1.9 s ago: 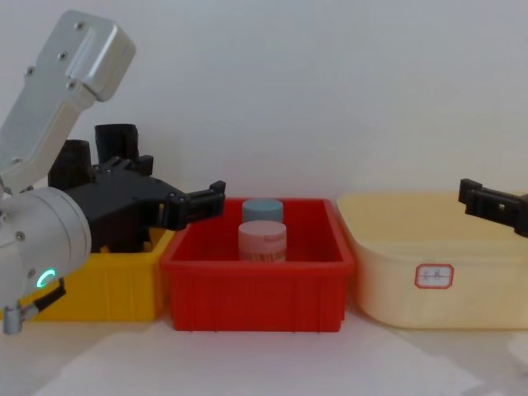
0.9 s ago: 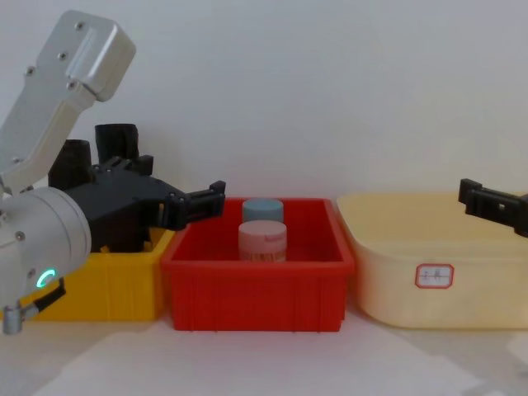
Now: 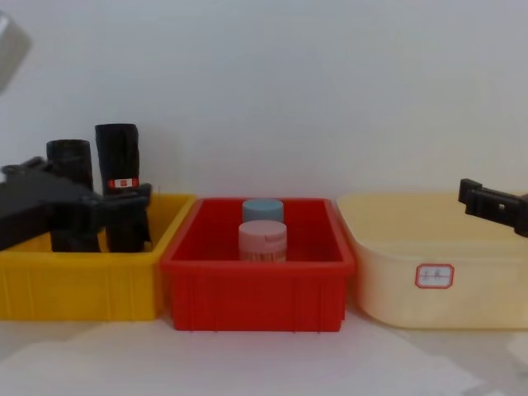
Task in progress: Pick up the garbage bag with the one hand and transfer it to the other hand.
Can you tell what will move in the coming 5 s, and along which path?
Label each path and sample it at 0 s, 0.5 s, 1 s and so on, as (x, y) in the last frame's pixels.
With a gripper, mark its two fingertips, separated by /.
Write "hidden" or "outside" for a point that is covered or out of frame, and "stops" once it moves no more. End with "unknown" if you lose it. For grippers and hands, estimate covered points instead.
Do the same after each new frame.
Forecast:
black garbage bag roll: (73, 212) (73, 212) (73, 212) (73, 212) (73, 212) (73, 211) (74, 209) (105, 160) (143, 100) (189, 51) (268, 50)
robot's left gripper: (76, 162)/(145, 191) (15, 146)/(83, 170) (4, 138)/(70, 157) (22, 142)/(85, 160) (45, 145)/(106, 162) (62, 149)/(109, 162) (74, 152)/(101, 160) (81, 105)/(104, 111) (119, 9)/(141, 15) outside outside
robot's right gripper: (463, 189)/outside (463, 189)/outside (463, 189)/outside (463, 189)/outside (463, 189)/outside (463, 189)/outside (463, 189)/outside (475, 149)/outside (503, 94)/outside (485, 104)/outside (449, 106)/(491, 86)

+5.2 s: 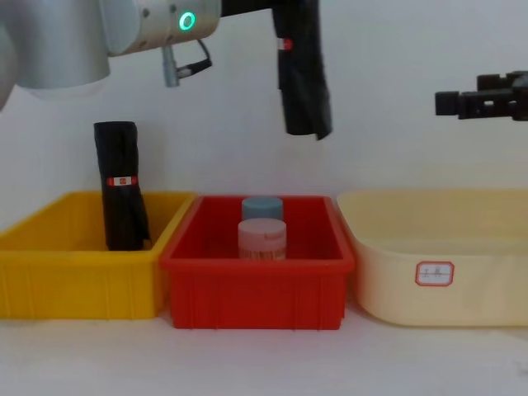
black garbage bag roll: (299, 51) (356, 52) (383, 51) (401, 53) (413, 55) (419, 59) (437, 100) (490, 248) (516, 254) stops
robot's left gripper: outside outside outside outside outside outside outside outside outside (324, 11)/(388, 3) (209, 71)/(269, 65)
robot's right gripper: (436, 101)/(476, 83) (398, 95)/(435, 83) (374, 98)/(410, 89) (381, 99)/(420, 88) (390, 96)/(422, 86) (394, 94)/(422, 86) (396, 90)/(425, 82) (408, 92)/(437, 87) (417, 96)/(447, 91) (415, 89)/(446, 83) (401, 89)/(433, 82)

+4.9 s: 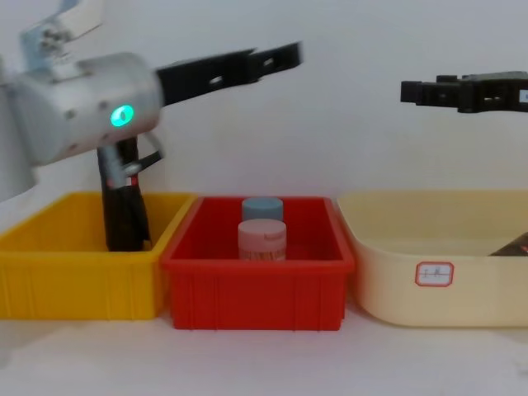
robot's left gripper: (234, 59)/(294, 52) (150, 102)/(210, 97) (126, 113)/(186, 109) (119, 117)/(179, 112) stops
robot's right gripper: (403, 89)/(435, 82) (397, 91)/(429, 83) (362, 107)/(389, 95) (307, 127)/(332, 109) (290, 135)/(319, 111) (275, 153)/(306, 129) (254, 178)/(285, 153) (247, 211)/(277, 185) (245, 228)/(274, 202) (246, 238)/(275, 213) (251, 237)/(270, 221)

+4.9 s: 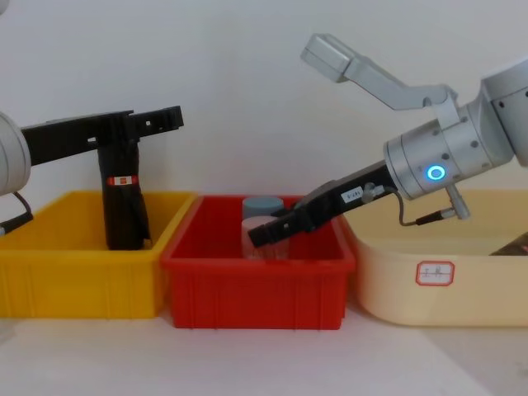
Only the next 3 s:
pink-lidded toothpick jar: (265, 256) (269, 229) (296, 167) (368, 96) (429, 208) (434, 249) (436, 250)
robot's right gripper: (250, 238)/(271, 220) (251, 229)/(271, 213) (279, 135)/(302, 124) (369, 46)/(396, 41) (435, 82)/(469, 75) (439, 74)/(482, 68) (413, 46)/(464, 47)

